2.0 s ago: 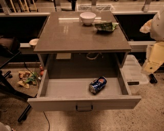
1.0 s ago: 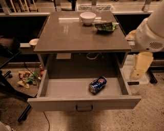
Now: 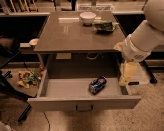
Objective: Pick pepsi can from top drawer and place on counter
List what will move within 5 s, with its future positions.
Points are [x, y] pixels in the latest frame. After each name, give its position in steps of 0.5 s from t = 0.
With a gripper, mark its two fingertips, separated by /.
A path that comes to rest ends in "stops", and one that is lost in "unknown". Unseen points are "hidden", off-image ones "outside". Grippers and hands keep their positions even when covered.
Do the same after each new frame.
blue pepsi can: [98, 85] [98, 85] [98, 85] [98, 85] [98, 85] [98, 85] [98, 85] [97, 84] [97, 84] [99, 82] [104, 77]
robot gripper with yellow fingers: [121, 85]/[114, 48] [115, 86]/[107, 55] [108, 88]/[100, 60] [106, 88]/[98, 61] [104, 88]/[97, 62] [103, 91]/[96, 66] [102, 93]/[96, 69] [99, 91]/[95, 75] [98, 90]/[95, 77] [101, 87]/[99, 75] [107, 82]/[105, 71]

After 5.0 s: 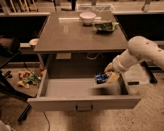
blue pepsi can: [104, 77] [106, 74] [108, 72] [114, 60] [119, 49] [116, 45] [109, 37] [101, 34] [96, 33] [93, 34] [92, 34]
robot gripper with yellow fingers: [107, 82]/[105, 71] [109, 80]/[106, 68] [111, 77]/[108, 65] [117, 66]/[115, 54] [121, 55]/[120, 42] [118, 51]/[117, 39] [112, 43]/[112, 30] [103, 39]/[105, 28] [97, 38]/[99, 28] [94, 39]/[96, 29] [93, 39]/[95, 29]

